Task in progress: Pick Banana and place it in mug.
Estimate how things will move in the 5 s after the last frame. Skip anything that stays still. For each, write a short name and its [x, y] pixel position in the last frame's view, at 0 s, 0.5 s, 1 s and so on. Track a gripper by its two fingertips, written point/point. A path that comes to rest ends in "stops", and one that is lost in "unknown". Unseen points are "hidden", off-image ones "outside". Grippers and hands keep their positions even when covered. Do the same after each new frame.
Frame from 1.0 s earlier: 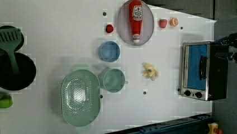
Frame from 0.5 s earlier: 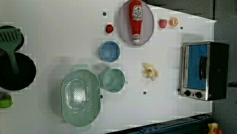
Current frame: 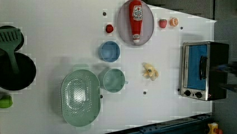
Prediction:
peeled toy banana: [150, 71] [150, 71] [150, 71] [150, 71] [155, 71] [161, 71] [174, 68] [180, 73] [183, 79] [149, 81] [123, 79]
robot gripper: [211, 68]/[219, 86] [182, 68]/[192, 80] [155, 67]/[166, 76] [148, 67]/[159, 75] [151, 67]/[161, 74] [158, 68]/[166, 73] [170, 66]/[178, 70] [176, 70]/[184, 74] [180, 76]/[188, 80] [145, 77]/[153, 82] [120, 75]/[127, 81]

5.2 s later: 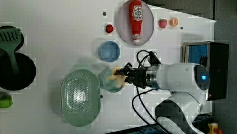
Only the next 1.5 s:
peeled toy banana: [117, 77] [116, 78] [115, 80] [114, 81]
robot gripper: [114, 73]/[122, 79] [117, 72]/[126, 81] [120, 71]/[131, 83] [121, 70]/[133, 84]

